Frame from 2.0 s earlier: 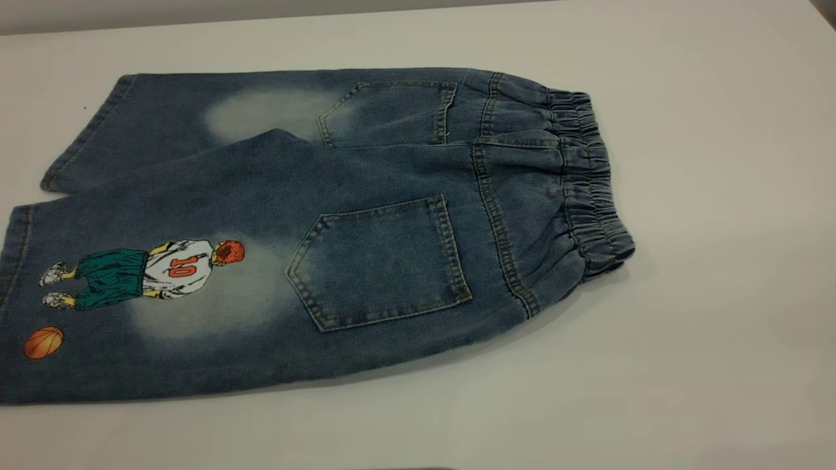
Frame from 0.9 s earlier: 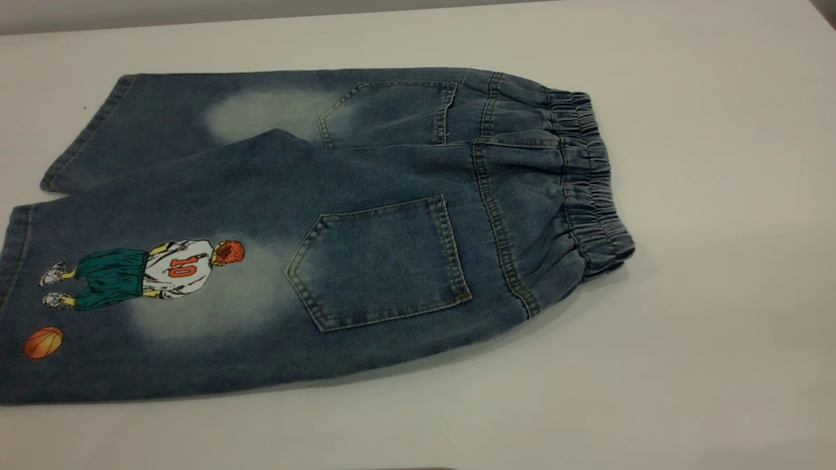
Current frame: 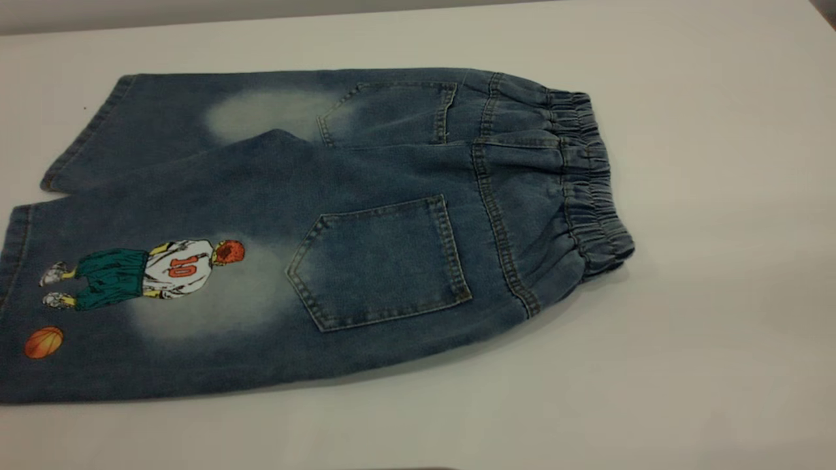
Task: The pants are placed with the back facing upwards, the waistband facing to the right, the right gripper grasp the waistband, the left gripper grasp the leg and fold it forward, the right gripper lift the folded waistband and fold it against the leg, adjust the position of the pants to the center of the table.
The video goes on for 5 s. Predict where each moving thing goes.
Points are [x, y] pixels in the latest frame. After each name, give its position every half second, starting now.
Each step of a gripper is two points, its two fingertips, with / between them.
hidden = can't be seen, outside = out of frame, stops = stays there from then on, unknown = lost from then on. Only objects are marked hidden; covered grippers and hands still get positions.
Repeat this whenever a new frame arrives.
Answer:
robot's left gripper: outside outside outside/[25, 84] [49, 100]/[106, 104] [62, 100]/[117, 103] [62, 99]/[117, 102] [61, 98]/[117, 101] outside/[40, 193] outside [6, 340]/[41, 381] [27, 352]/[61, 391]
robot's right gripper: outside outside [692, 154]/[744, 208] [610, 207]/[643, 268] [589, 213]/[619, 269] [572, 206]/[597, 263] [580, 232]/[586, 245] [597, 200]/[598, 204] [604, 192]/[605, 196] stops

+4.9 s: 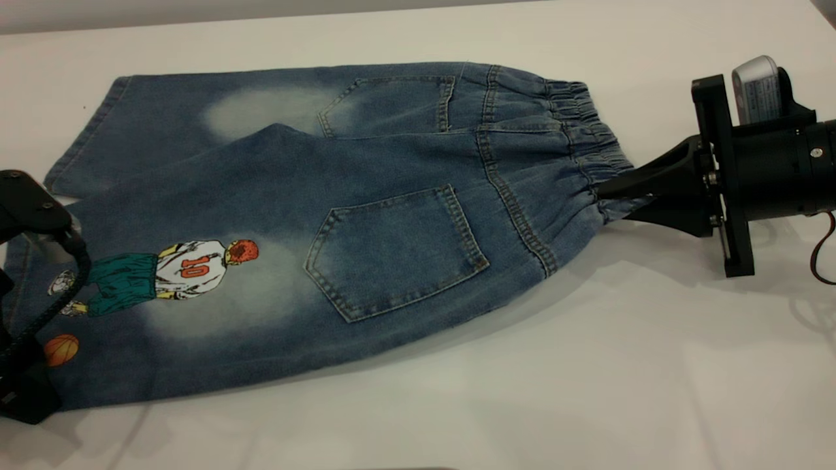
blue denim pants: [311, 221] [311, 212] [313, 210] [328, 184] [343, 157] [357, 132] [363, 121] stops
robot's left gripper: [26, 351]/[60, 391] [49, 357]/[53, 362] [27, 310]/[29, 312] outside [23, 37]/[26, 38] [107, 62]/[109, 63] [118, 41]/[122, 43] [109, 13]/[137, 13] [117, 36]/[148, 31] [169, 43]/[199, 44] [201, 42]/[232, 44]
robot's right gripper: [604, 191]/[605, 195] [604, 191]/[605, 195] [604, 194]/[605, 198] [620, 173]/[621, 178] [620, 102]/[621, 108] [643, 65]/[644, 70] [645, 33]/[646, 39] [612, 18]/[615, 39] outside/[590, 45] [576, 85]/[605, 136] [577, 86]/[604, 133]

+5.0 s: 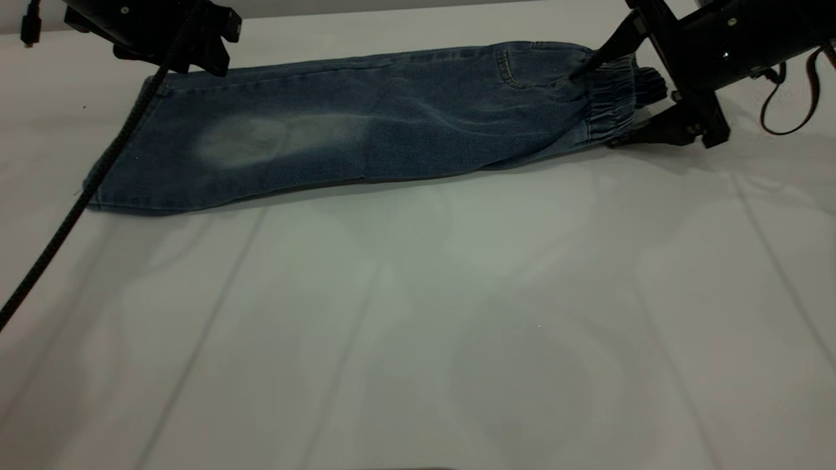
blue denim pants: [363, 124] [354, 123] [353, 124] [354, 129] [351, 136] [348, 143] [336, 152] [317, 164] stops
robot's left gripper: [201, 42]/[232, 44] [211, 60]/[241, 63] [338, 98]/[365, 108] [420, 120]/[447, 133] outside outside outside outside outside outside outside
robot's right gripper: [577, 86]/[604, 133] [582, 104]/[586, 112] outside outside outside outside [277, 70]/[286, 70] [192, 86]/[247, 90] [215, 131]/[272, 129] [235, 122]/[291, 133] [296, 197]/[343, 202]

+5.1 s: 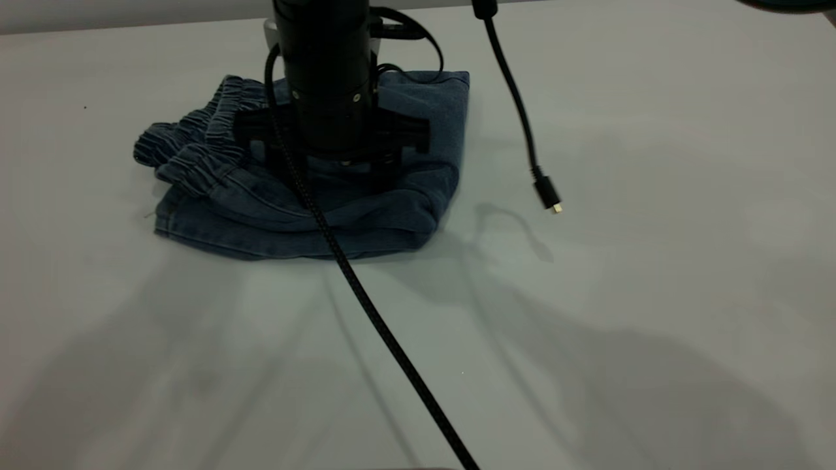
blue denim pants: [316, 167] [351, 171] stops
robot's right gripper: [308, 202]/[355, 205] [377, 213]/[422, 202] [288, 87]/[338, 73] outside outside outside outside outside outside outside outside

